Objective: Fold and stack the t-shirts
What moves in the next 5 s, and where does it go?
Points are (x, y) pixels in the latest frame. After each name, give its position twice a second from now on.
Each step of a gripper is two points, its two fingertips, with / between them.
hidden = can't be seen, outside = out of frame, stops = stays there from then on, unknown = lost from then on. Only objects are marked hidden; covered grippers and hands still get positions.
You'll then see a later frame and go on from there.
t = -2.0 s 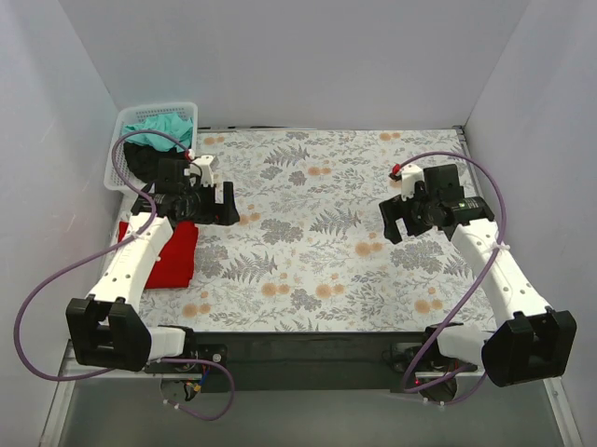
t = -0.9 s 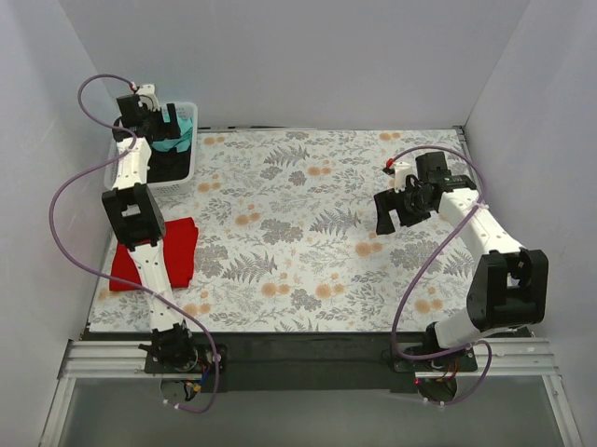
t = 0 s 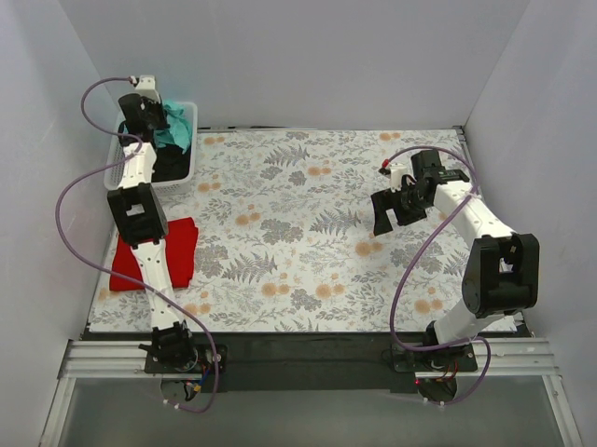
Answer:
teal t-shirt: (165, 128) (207, 65) (310, 107) (299, 212) (297, 230) (297, 230) (297, 230) (297, 230) (305, 215) (320, 171) (317, 159)
robot's left gripper: (165, 111)/(167, 111) (213, 10)/(216, 12) (290, 30)/(293, 32) (232, 190)/(241, 189) (229, 225)/(246, 231) (245, 257)/(257, 271) (250, 255)/(261, 271) (255, 260)/(260, 269) (247, 208)/(249, 210) (201, 131)/(203, 132) (146, 87)/(150, 88)
robot's right gripper: (375, 233)/(398, 224) (376, 225)/(399, 215) (380, 221)/(405, 211) (386, 225)/(410, 211) (378, 229)/(392, 220) (377, 207)/(385, 201) (375, 215)/(380, 211) (377, 216)/(377, 216) (393, 188)/(393, 188) (448, 115)/(448, 115) (512, 76)/(512, 76)

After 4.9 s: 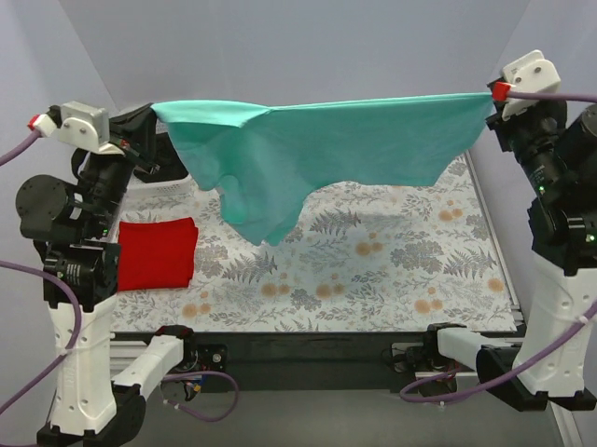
teal t-shirt: (312, 154) (328, 174) (328, 92) (316, 131) (303, 202) (305, 213) (306, 209) (305, 206) stops
robot's left gripper: (153, 101)/(157, 102) (179, 67)/(182, 68) outside (198, 145)/(200, 146) (220, 265)/(221, 267) (218, 282)/(219, 284) (214, 247)/(215, 249) (225, 212)/(226, 213) (225, 209)/(226, 210) stops
robot's right gripper: (502, 91)/(502, 91) (473, 66)/(473, 66) (473, 21)/(473, 21) (430, 134)/(430, 134) (404, 249)/(404, 249) (410, 269)/(410, 269) (410, 261)/(410, 261) (403, 237)/(403, 237) (402, 238)/(402, 238) (401, 232)/(401, 232) (401, 230)/(401, 230)

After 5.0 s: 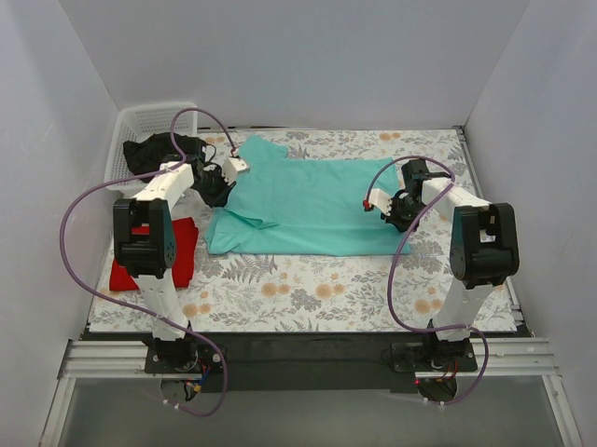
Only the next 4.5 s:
robot's left gripper: (226, 205)/(226, 206) (227, 206)/(228, 208) (227, 205)/(228, 206) (228, 203)/(229, 205) (220, 201)/(229, 211) (212, 237)/(225, 243) (214, 245)/(220, 247) (212, 248)/(214, 249) (245, 216)/(250, 220) (260, 233)/(264, 236)
robot's right gripper: (401, 230)/(401, 230) (401, 231)/(401, 231) (401, 229)/(401, 229) (401, 227)/(401, 227) (404, 227)/(406, 221) (404, 228)/(406, 225) (402, 245)/(403, 244) stops

